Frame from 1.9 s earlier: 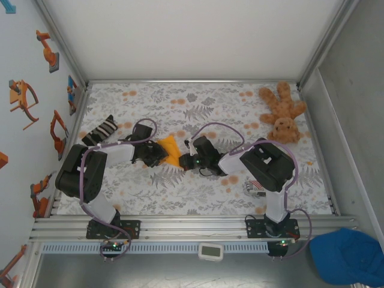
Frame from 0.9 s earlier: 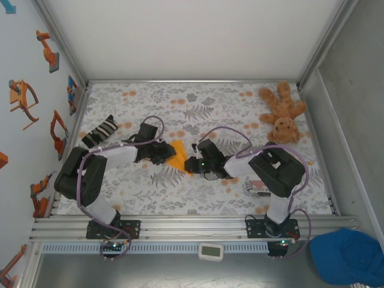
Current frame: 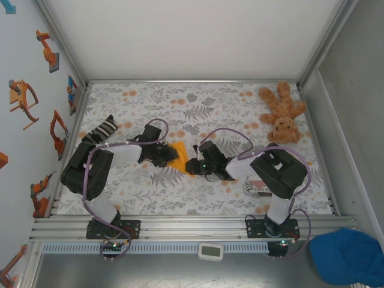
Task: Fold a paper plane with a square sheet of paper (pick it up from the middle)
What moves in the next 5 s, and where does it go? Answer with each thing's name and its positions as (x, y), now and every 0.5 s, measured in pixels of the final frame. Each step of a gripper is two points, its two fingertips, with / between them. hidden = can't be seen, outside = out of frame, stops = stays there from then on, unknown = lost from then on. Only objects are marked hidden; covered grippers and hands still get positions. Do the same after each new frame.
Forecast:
robot's left gripper: (174, 161)/(178, 159) (173, 162)/(176, 160) (173, 162)/(176, 160) (172, 161)/(176, 159) (174, 159)/(180, 156) (176, 161)/(182, 157) (175, 160)/(183, 156) (175, 161)/(182, 157) (175, 161)/(183, 157) (175, 161)/(183, 157) (175, 159)/(185, 154)

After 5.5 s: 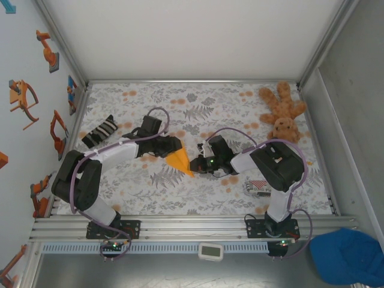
robot's left gripper: (175, 150)/(181, 148) (181, 157)/(183, 156) (182, 156)/(183, 156) (182, 157)/(183, 156) (182, 157)/(183, 156) (181, 156)/(184, 154) (180, 156)/(183, 154) (182, 156)/(185, 154) (183, 155)/(186, 153) (184, 155)/(187, 153) (181, 150)/(185, 148)

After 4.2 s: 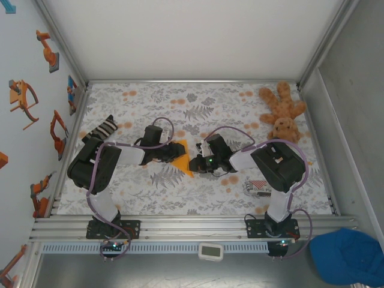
robot's left gripper: (184, 155)/(187, 153) (184, 155)/(187, 153) (178, 154)/(181, 152) (175, 158)/(179, 156) (175, 158)/(179, 156) (179, 151)/(181, 150) (186, 152)/(187, 152) (187, 155)/(188, 154) stops

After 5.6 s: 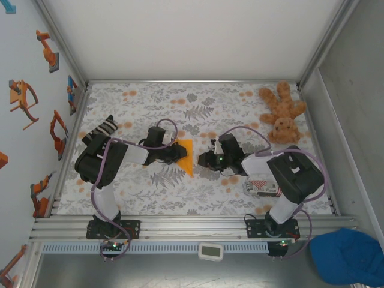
robot's left gripper: (188, 156)/(189, 155) (188, 156)/(188, 156) (188, 156)/(188, 156) (188, 156)/(188, 156) (188, 156)/(188, 156) (187, 156)/(187, 156) (180, 146)/(183, 144) (176, 158)/(176, 158) stops
robot's right gripper: (197, 162)/(200, 163) (193, 150)/(196, 151) (190, 154)/(193, 155) (189, 164)/(192, 164) (186, 164)/(189, 165) (186, 165)/(188, 166) (187, 166)/(187, 166) stops

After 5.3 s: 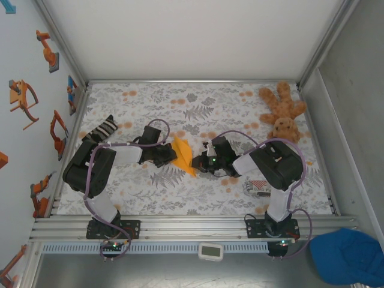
robot's left gripper: (177, 158)/(177, 158) (177, 157)/(179, 156) (179, 155)/(184, 153) (179, 157)/(185, 154) stops
robot's right gripper: (189, 165)/(190, 165) (190, 165)/(190, 165) (190, 165)/(190, 165) (190, 165)/(190, 165) (189, 164)/(190, 165) (196, 159)/(199, 160) (187, 168)/(189, 168) (188, 169)/(189, 169) stops

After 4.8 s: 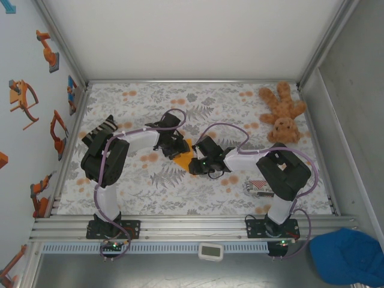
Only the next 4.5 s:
robot's left gripper: (179, 158)/(186, 155) (174, 150)/(183, 147) (185, 158)/(186, 157) (190, 161)/(190, 161) (189, 161)/(190, 160) (185, 155)/(186, 154) (181, 148)/(182, 148) (163, 132)/(164, 131) (181, 141)/(181, 141) (186, 152)/(186, 151)

